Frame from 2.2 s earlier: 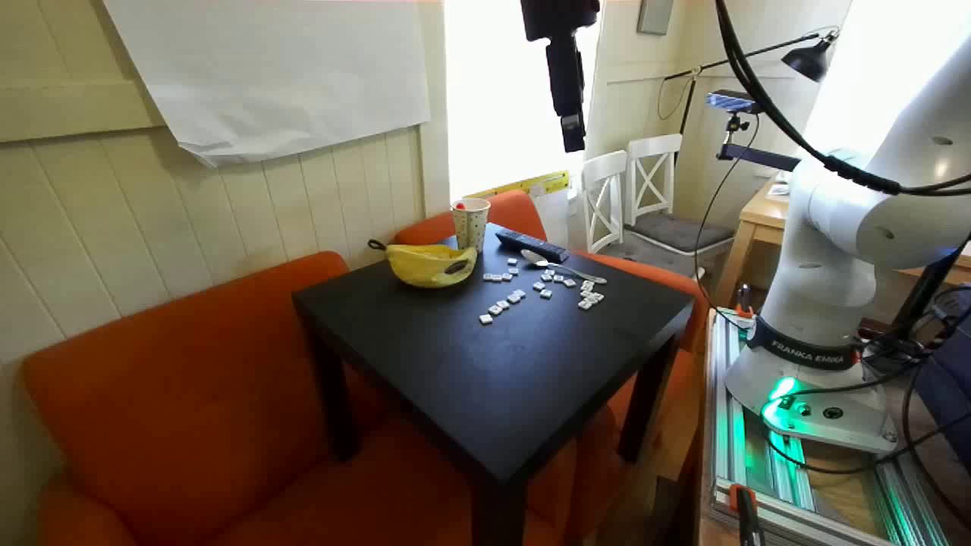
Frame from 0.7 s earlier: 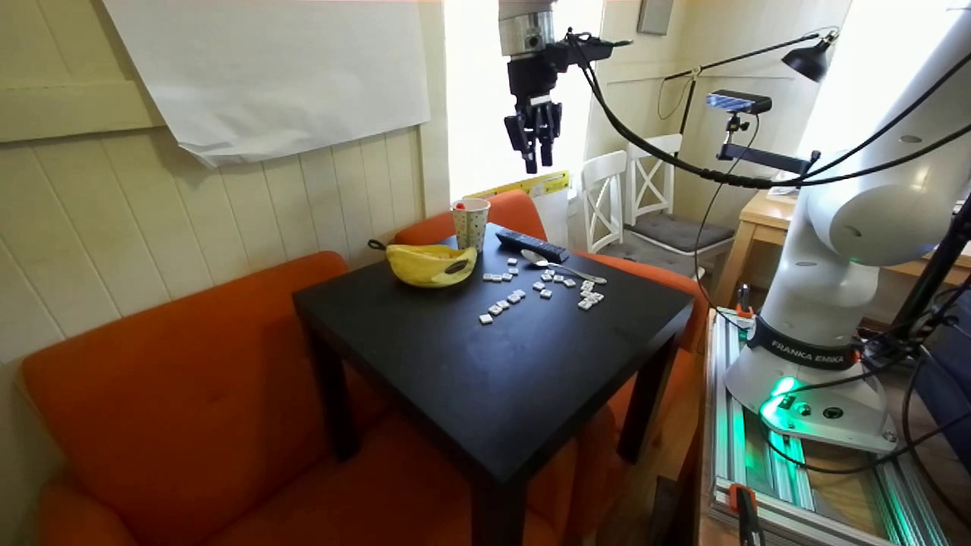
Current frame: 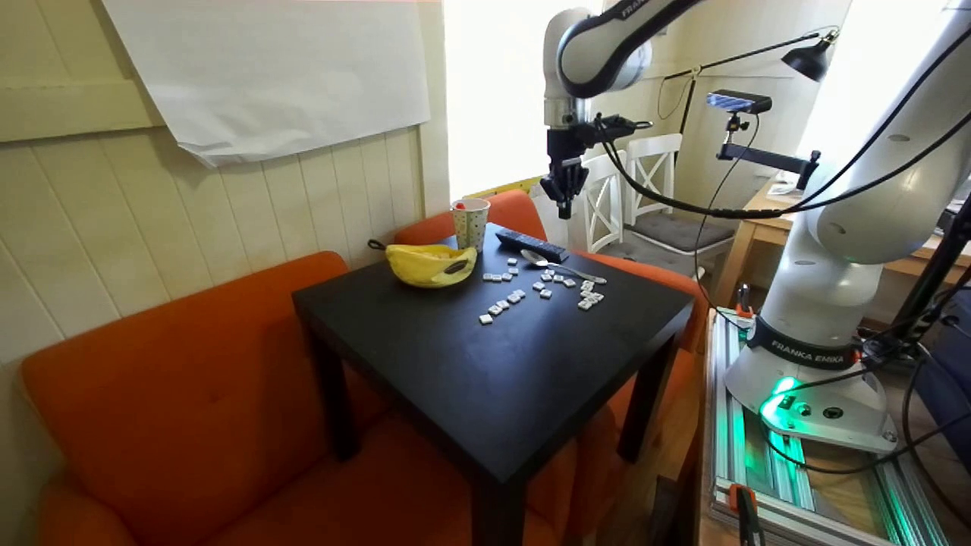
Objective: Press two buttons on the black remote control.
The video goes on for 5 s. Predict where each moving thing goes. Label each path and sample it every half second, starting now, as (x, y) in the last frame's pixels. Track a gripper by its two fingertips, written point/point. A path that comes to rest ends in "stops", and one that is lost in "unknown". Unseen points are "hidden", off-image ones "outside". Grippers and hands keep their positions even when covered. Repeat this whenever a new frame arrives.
gripper: (565, 216)/(564, 216) (572, 228)/(571, 228) (571, 230)/(571, 230) (569, 237)/(569, 238) (568, 244)/(568, 244) stops

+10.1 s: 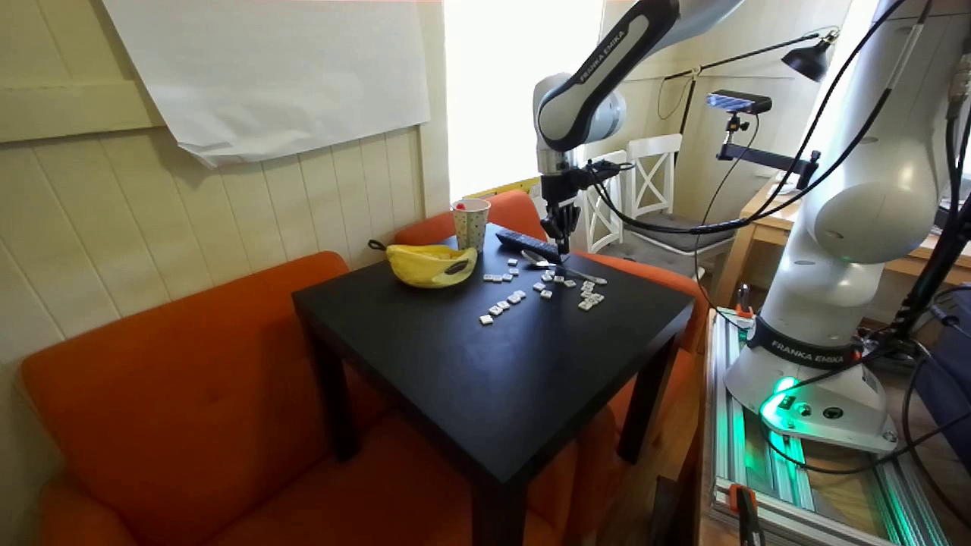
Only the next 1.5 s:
gripper: (564, 252)/(564, 253) (564, 252)/(564, 252) (579, 217)/(577, 218) (610, 190)/(594, 189)

